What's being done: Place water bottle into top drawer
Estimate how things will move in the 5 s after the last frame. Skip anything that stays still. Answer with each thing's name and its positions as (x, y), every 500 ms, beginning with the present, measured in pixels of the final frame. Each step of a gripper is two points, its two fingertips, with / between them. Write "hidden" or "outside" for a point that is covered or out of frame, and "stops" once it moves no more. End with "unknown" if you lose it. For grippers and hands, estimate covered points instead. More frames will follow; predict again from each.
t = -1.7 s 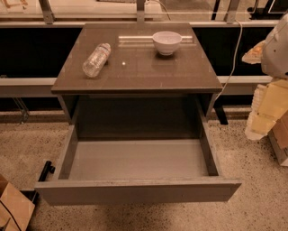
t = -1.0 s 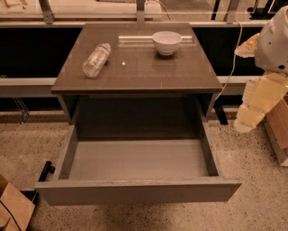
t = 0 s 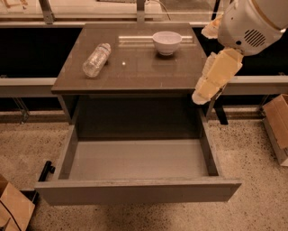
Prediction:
robot gripper: (197, 99)/(204, 32) (169, 88)/(185, 35) (141, 78)/(166, 37) (119, 71)/(151, 40) (110, 72)/(141, 43) (101, 72)/(130, 45) (91, 72)/(120, 47) (81, 72)/(109, 49) (74, 69)/(99, 48) (70, 69)/(95, 49) (72, 66)/(92, 50)

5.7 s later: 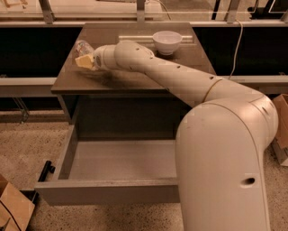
clear plastic water bottle: (89, 55) (91, 55) (100, 56) (112, 60) (127, 74) (139, 82) (142, 85) (141, 96) (137, 116) (143, 130) (149, 136)
robot gripper: (77, 62)/(89, 51) (82, 60)/(93, 51) (93, 62)/(104, 52) (107, 69)/(119, 56) (125, 84)/(137, 69) (138, 94)/(151, 78) (141, 97)/(154, 80) (144, 108)/(154, 89) (146, 127)/(153, 106) (150, 141)/(157, 122) (153, 146)/(161, 129)

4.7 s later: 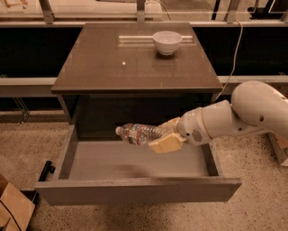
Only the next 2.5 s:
clear plastic water bottle: (145, 135) (150, 137) (154, 141) (156, 144) (160, 152) (164, 158)
robot gripper: (151, 146)/(158, 128) (154, 147)/(162, 131) (157, 149)/(166, 136) (157, 152)/(167, 139) (155, 157)/(169, 139) (153, 161)/(172, 138)

